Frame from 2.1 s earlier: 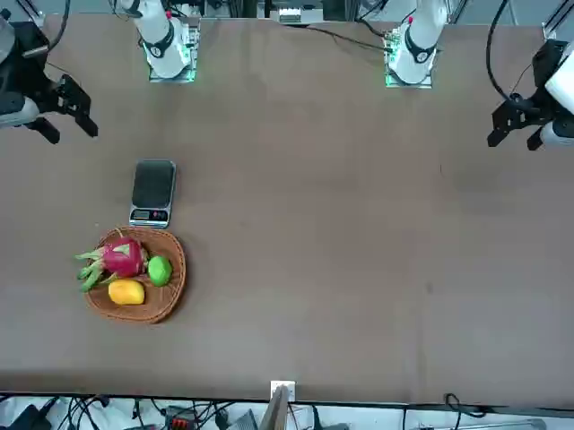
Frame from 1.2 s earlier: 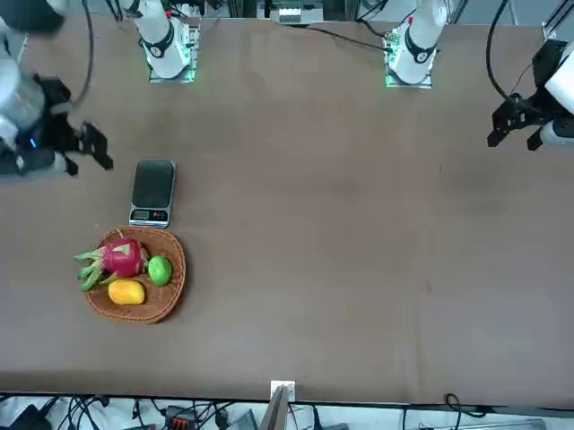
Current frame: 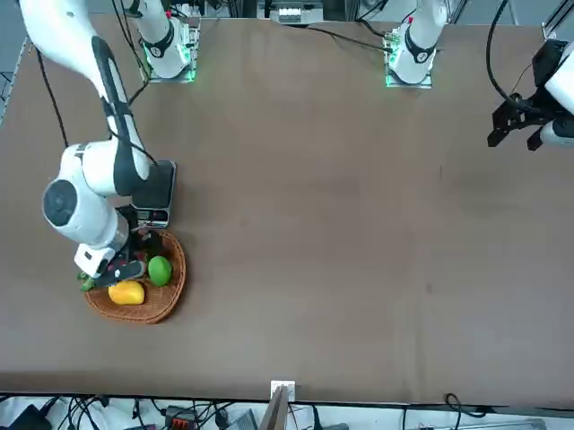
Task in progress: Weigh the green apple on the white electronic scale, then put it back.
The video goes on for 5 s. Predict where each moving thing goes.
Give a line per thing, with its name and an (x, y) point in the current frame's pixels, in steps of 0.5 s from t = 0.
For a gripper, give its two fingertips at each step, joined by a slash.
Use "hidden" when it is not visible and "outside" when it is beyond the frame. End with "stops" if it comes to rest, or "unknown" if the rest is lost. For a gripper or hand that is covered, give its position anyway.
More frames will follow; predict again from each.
green apple: (160, 271) (160, 271) (160, 271) (160, 271) (158, 270) (154, 269) (145, 251) (140, 217) (144, 195) (148, 190) (149, 191)
left gripper: (142, 260)/(163, 253) (150, 268)/(170, 262) (152, 271)/(172, 264) (153, 273)/(173, 266) (151, 273)/(169, 266) (147, 271)/(165, 264) (137, 253)/(158, 246) (132, 219)/(152, 211) (136, 198)/(155, 190) (140, 194)/(159, 187) (141, 194)/(160, 187)

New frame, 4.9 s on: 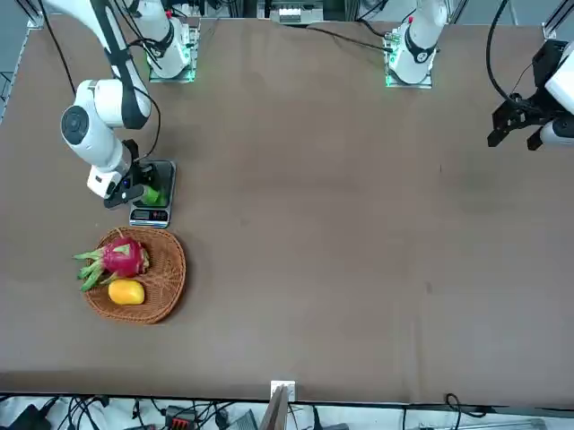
left gripper: (142, 194)/(161, 187) (139, 194)/(158, 187) (139, 194)/(158, 187) (139, 194)/(159, 187) (137, 195)/(159, 187) (127, 198)/(149, 192) (107, 193)/(132, 188) (89, 175)/(120, 169) (76, 158)/(110, 151) (78, 157)/(111, 150) (101, 177)/(130, 170)

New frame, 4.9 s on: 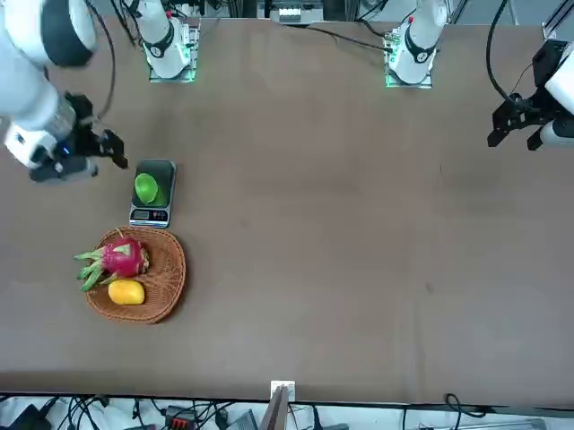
green apple: (146, 187) (146, 187) (146, 187) (147, 187) (149, 187) (149, 187) (149, 187) (144, 194) (131, 210) (138, 245) (153, 265)
left gripper: (95, 175)/(126, 168) (117, 183)/(142, 176) (132, 189)/(152, 182) (137, 191)/(157, 182) (141, 190)/(160, 181) (142, 190)/(160, 181) (142, 191)/(159, 183) (136, 198)/(154, 190) (123, 214)/(143, 205) (130, 249)/(149, 240) (145, 269)/(164, 261)

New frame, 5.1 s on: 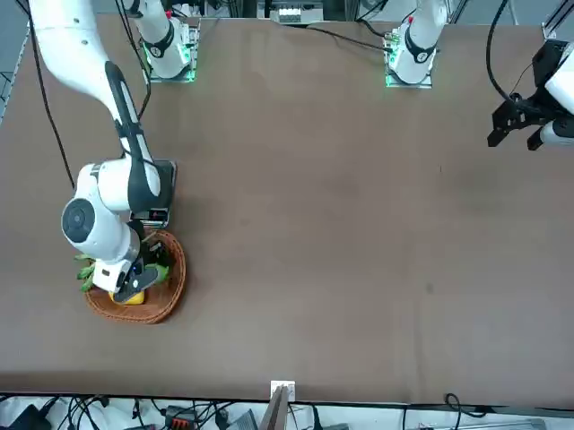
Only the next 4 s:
left gripper: (149, 272)/(168, 264) (152, 274)/(171, 266) (152, 275)/(172, 267) (149, 276)/(170, 267) (128, 267)/(152, 258) (96, 228)/(128, 220) (70, 176)/(109, 169) (62, 135)/(100, 131) (56, 122)/(93, 120)

